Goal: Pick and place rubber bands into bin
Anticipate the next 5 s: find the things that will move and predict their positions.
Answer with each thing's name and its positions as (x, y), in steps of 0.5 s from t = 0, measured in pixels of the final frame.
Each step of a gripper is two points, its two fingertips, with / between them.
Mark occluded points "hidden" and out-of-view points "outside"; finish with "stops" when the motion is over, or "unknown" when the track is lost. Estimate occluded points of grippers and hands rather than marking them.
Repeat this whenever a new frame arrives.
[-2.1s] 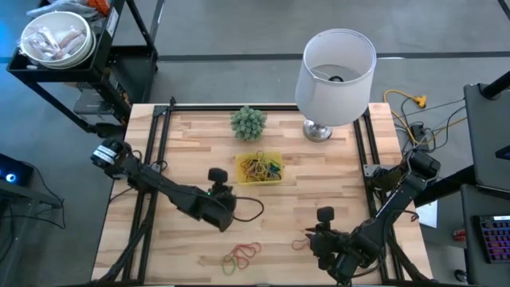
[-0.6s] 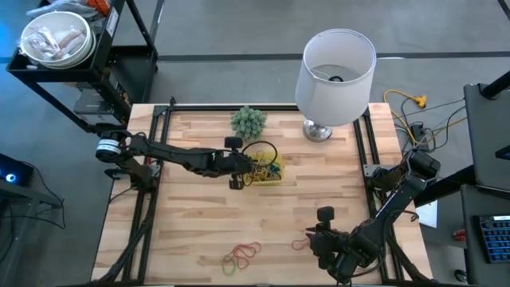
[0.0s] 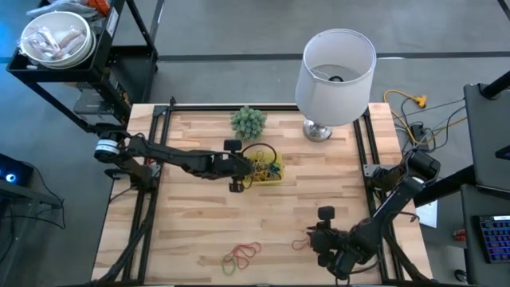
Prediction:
red rubber band: (302, 243) (302, 243) (302, 243) (302, 244) hidden hidden hidden hidden (262, 170) stops
robot's left gripper: (248, 159)/(248, 166) (247, 184)/(247, 191) (248, 192)/(247, 199) (245, 195)/(244, 202) (242, 202)/(241, 209) (235, 210)/(234, 217) (232, 215)/(231, 222) (231, 215)/(229, 222) (231, 215)/(230, 222) (231, 232)/(229, 239) (232, 245)/(228, 252)
robot's right gripper: (307, 232)/(307, 228) (307, 246)/(306, 242) (305, 249)/(304, 242) (307, 247)/(307, 246) (295, 239)/(295, 239) (275, 213)/(275, 213) (261, 165)/(261, 165) (263, 156)/(263, 156) (266, 163)/(266, 156) (278, 196)/(277, 189) (294, 233)/(292, 227)

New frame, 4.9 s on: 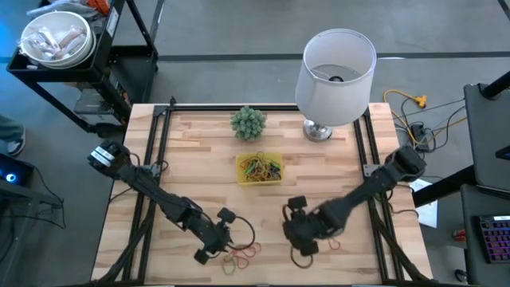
green rubber band: (229, 263) (229, 263) (229, 263) (229, 263) (229, 261) (229, 254) (243, 222) (257, 177) (259, 166) stops
robot's left gripper: (232, 244)/(228, 251) (232, 254)/(228, 260) (230, 254)/(226, 260) (230, 253)/(227, 259) (229, 254)/(228, 256) (229, 251)/(229, 251) (247, 215)/(247, 215) (257, 169)/(257, 169) (255, 156)/(255, 156) (252, 155)/(252, 159) (249, 155)/(249, 160)
robot's right gripper: (292, 229)/(290, 223) (297, 238)/(296, 233) (298, 237)/(297, 234) (297, 236)/(297, 233) (298, 236)/(297, 232) (299, 235)/(298, 231) (298, 235)/(298, 232) (298, 235)/(298, 232) (298, 235)/(298, 232) (298, 235)/(298, 232) (313, 236)/(313, 233)

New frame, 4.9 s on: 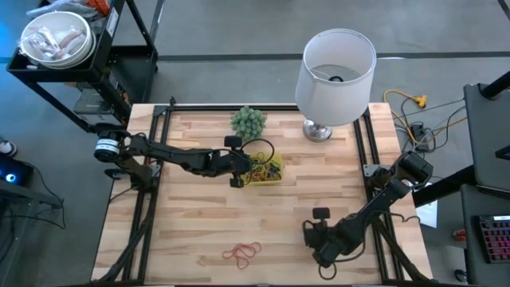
red rubber band: hidden hidden hidden hidden (311, 236) (298, 217) (286, 198) (273, 178) hidden (265, 171) (265, 171)
robot's left gripper: (249, 155)/(249, 160) (248, 156)/(249, 160) (248, 156)/(248, 161) (248, 156)/(248, 161) (248, 156)/(248, 161) (247, 155)/(248, 160) (245, 161)/(246, 166) (236, 188)/(237, 193) (228, 203)/(228, 208) stops
robot's right gripper: (311, 236)/(311, 233) (315, 238)/(315, 235) (311, 242)/(311, 239) (312, 242)/(311, 238) (308, 241)/(308, 241) (291, 231)/(291, 231) (283, 206)/(283, 206) (272, 172)/(272, 172) (264, 151)/(265, 151) (270, 160)/(270, 160) (269, 170)/(269, 169)

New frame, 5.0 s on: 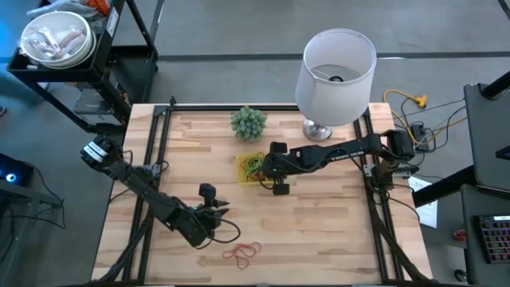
red rubber band: (248, 250) (248, 250) (248, 250) (248, 250) (248, 249) (249, 247) (247, 245) (242, 237) (243, 231) stops
red rubber band: (237, 257) (237, 257) (237, 257) (237, 257) (237, 257) (237, 256) (236, 254) (233, 245) (236, 235) stops
robot's left gripper: (229, 204)/(229, 208) (229, 227)/(228, 232) (229, 246)/(227, 251) (238, 248)/(235, 253) (243, 248)/(240, 252) (241, 245)/(239, 249) (239, 244)/(238, 246) (233, 239)/(233, 239) (235, 226)/(235, 228) (231, 223)/(229, 231) (225, 225)/(224, 233)
robot's right gripper: (269, 170)/(269, 169) (271, 173)/(271, 167) (279, 201)/(278, 197) (288, 217)/(287, 214) stops

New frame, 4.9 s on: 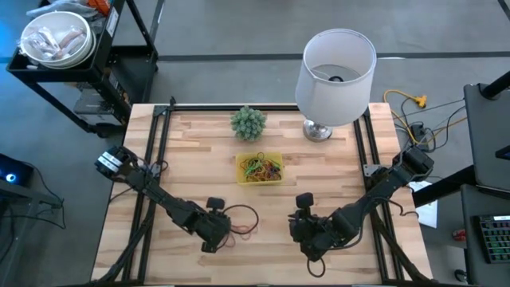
red rubber band: (243, 230) (243, 230) (242, 226) (238, 209) (244, 180) (253, 165) (259, 167) (258, 169) (255, 170) stops
robot's left gripper: (226, 225)/(225, 233) (224, 227)/(224, 231) (229, 217)/(229, 217) (240, 202)/(240, 202) (246, 174)/(246, 174) (247, 152)/(247, 152) (250, 158)/(250, 158) (253, 160)/(253, 164) (245, 167)/(245, 174) (239, 200)/(237, 208) (239, 221)/(236, 228)

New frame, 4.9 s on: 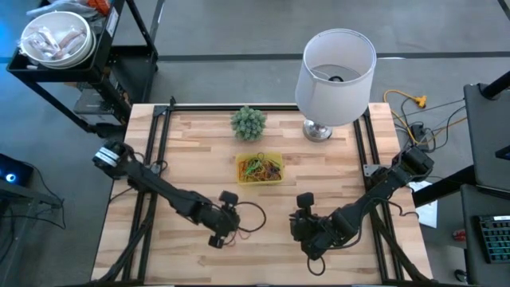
red rubber band: (236, 235) (236, 235) (236, 235) (238, 226) (239, 210) (248, 182) (259, 166) stops
robot's left gripper: (239, 219)/(236, 227) (237, 223)/(235, 230) (235, 224)/(234, 227) (236, 217)/(236, 217) (242, 205)/(242, 205) (253, 183)/(253, 183) (258, 156)/(258, 156) (258, 156)/(259, 157) (259, 151)/(261, 159) (234, 120)/(238, 129) (212, 133)/(214, 143)
robot's right gripper: (290, 218)/(290, 215) (290, 218)/(290, 215) (290, 218)/(290, 215) (290, 218)/(290, 215) (290, 218)/(290, 215) (290, 218)/(290, 215) (290, 218)/(290, 215) (290, 218)/(290, 215) (285, 221)/(285, 219) (297, 191)/(297, 188) (333, 165)/(334, 161)

